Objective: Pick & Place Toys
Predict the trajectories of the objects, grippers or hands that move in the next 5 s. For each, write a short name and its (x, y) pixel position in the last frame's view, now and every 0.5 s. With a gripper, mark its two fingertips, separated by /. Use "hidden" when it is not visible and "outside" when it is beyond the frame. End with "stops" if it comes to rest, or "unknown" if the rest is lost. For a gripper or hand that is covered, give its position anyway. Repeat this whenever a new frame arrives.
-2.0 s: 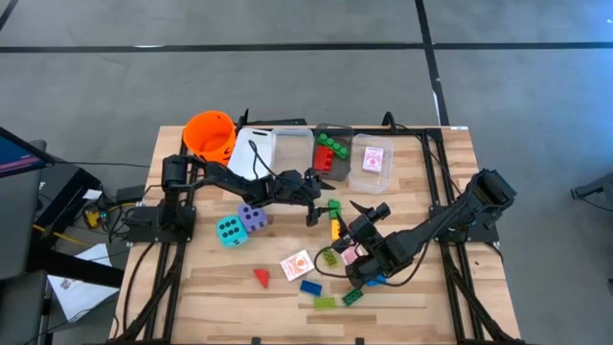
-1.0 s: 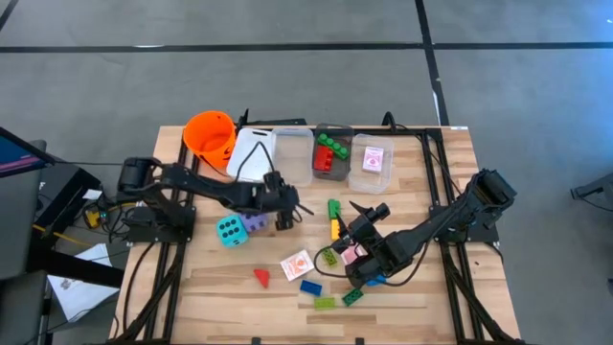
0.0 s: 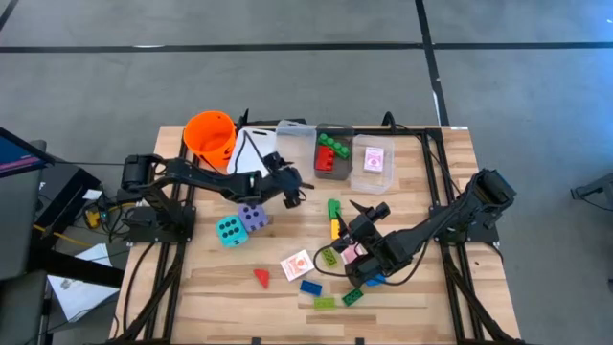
robot's left gripper: (294, 164)/(301, 180) (298, 163)/(304, 180) (264, 157)/(274, 173) (255, 147)/(262, 161) (262, 150)/(262, 150) (269, 160)/(269, 160) (276, 157)/(276, 157) (290, 216)/(289, 218) (314, 214)/(310, 226) (330, 200)/(325, 215) (339, 205)/(331, 219)
robot's right gripper: (336, 211)/(349, 201) (337, 211)/(349, 201) (336, 211)/(349, 201) (336, 209)/(349, 199) (336, 209)/(349, 199) (336, 209)/(349, 199) (336, 210)/(349, 199) (336, 211)/(349, 200) (336, 215)/(349, 205) (349, 211)/(362, 204) (363, 214)/(377, 207)

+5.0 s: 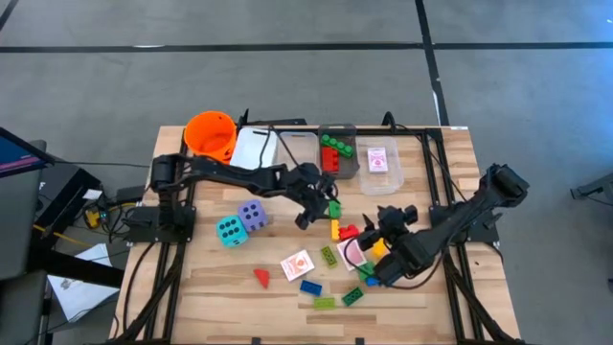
small green brick: (334, 209) (334, 209) (334, 209) (334, 209) (334, 209) hidden hidden hidden hidden hidden (345, 157)
robot's left gripper: (339, 205)/(331, 219) (304, 186)/(302, 203) (251, 163)/(254, 179) (235, 159)/(238, 176) (242, 162)/(245, 178) stops
robot's right gripper: (363, 214)/(377, 207) (350, 217)/(362, 208) (325, 206)/(337, 201) (326, 208)/(339, 204) (325, 208)/(343, 202) (323, 212)/(342, 207) (326, 211)/(337, 208) (325, 201)/(335, 197) (339, 165)/(349, 162) (338, 152)/(349, 147) (332, 162)/(347, 152)

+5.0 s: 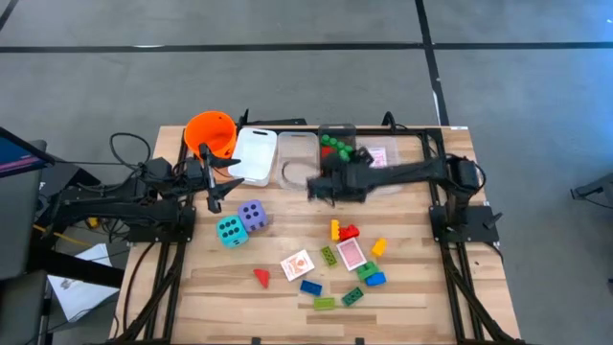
yellow brick: (379, 247) hidden hidden hidden hidden hidden hidden hidden hidden (367, 181) hidden
robot's left gripper: (242, 161)/(245, 178) (248, 160)/(251, 176) (271, 162)/(274, 177) (268, 150)/(273, 165) (259, 137)/(266, 152) (260, 137)/(267, 154) (261, 138)/(268, 154) (263, 141)/(270, 157) (263, 141)/(270, 157) (267, 146)/(273, 162) (270, 159)/(275, 174)
robot's right gripper: (332, 162)/(347, 152) (341, 227)/(357, 213) (364, 229)/(383, 225) (366, 239)/(384, 238) (365, 244)/(383, 248) (370, 244)/(388, 250) (368, 246)/(385, 251) (377, 241)/(384, 243) (370, 214)/(378, 215) (360, 168)/(368, 168) (336, 150)/(348, 146)

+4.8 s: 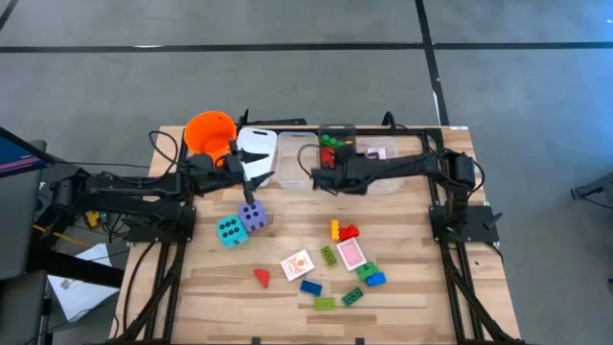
robot's left gripper: (270, 156)/(275, 171) (269, 163)/(274, 177) (269, 163)/(274, 178) (284, 200)/(280, 217) (290, 222)/(284, 238) (271, 253)/(262, 267) (270, 255)/(259, 271) (269, 259)/(255, 277) (272, 269)/(258, 286) (271, 271)/(259, 285) (271, 277)/(265, 285)
robot's right gripper: (345, 154)/(353, 153) (337, 150)/(350, 145) (323, 209)/(334, 197) (323, 244)/(335, 230) (316, 243)/(326, 229) (309, 230)/(318, 216) (302, 226)/(309, 212) (297, 229)/(303, 215) stops

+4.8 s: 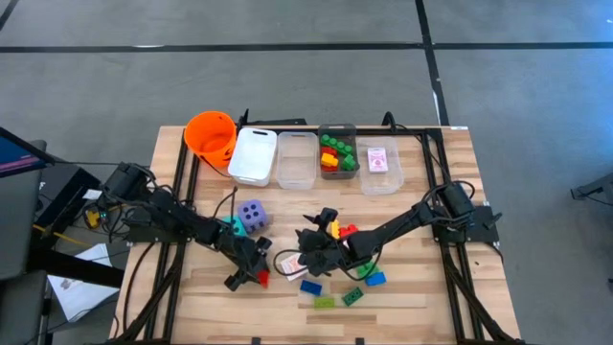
red triangular block: (262, 278) (269, 264) (272, 244) (262, 187) (265, 179) (265, 161) (262, 154) (258, 164) stops
robot's left gripper: (268, 275)/(261, 285) (276, 276)/(271, 284) (277, 234)/(275, 244) (263, 180)/(267, 190) (265, 173)/(269, 183) (268, 158)/(273, 167) (253, 140)/(260, 147) (251, 149)/(262, 161) (240, 202)/(243, 209) (214, 210)/(214, 210) (213, 224)/(213, 224)
robot's right gripper: (297, 229)/(304, 215) (297, 229)/(304, 215) (297, 227)/(305, 214) (306, 222)/(316, 209) (346, 223)/(357, 211) (338, 229)/(348, 218) (320, 227)/(329, 214) (318, 227)/(327, 214) (317, 219)/(327, 206) stops

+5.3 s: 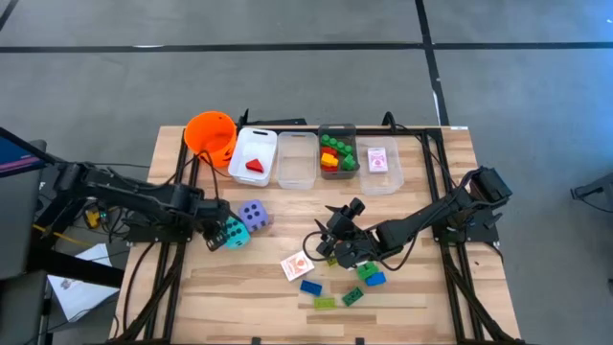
teal die: (234, 232) (245, 224) (250, 220) (250, 216) (251, 216) (252, 218) (249, 221) stops
purple die: (254, 216) (269, 212) (277, 210) (281, 210) (285, 213) (288, 222) stops
robot's left gripper: (218, 236)/(218, 236) (228, 224)/(228, 224) (242, 212)/(242, 212) (252, 195)/(252, 195) (272, 195)/(272, 195) (286, 210)/(286, 210) (281, 209)/(281, 209) (273, 224)/(273, 224) (272, 227)/(272, 227) (278, 220)/(278, 220) (278, 216)/(278, 216)
robot's right gripper: (316, 219)/(325, 206) (316, 219)/(325, 206) (307, 225)/(310, 210) (306, 195)/(310, 186) (305, 193)/(307, 186) (306, 205)/(308, 198) (308, 218)/(309, 211) (308, 210)/(310, 203) (308, 208)/(310, 201) (308, 208)/(310, 201) (312, 216)/(313, 208)

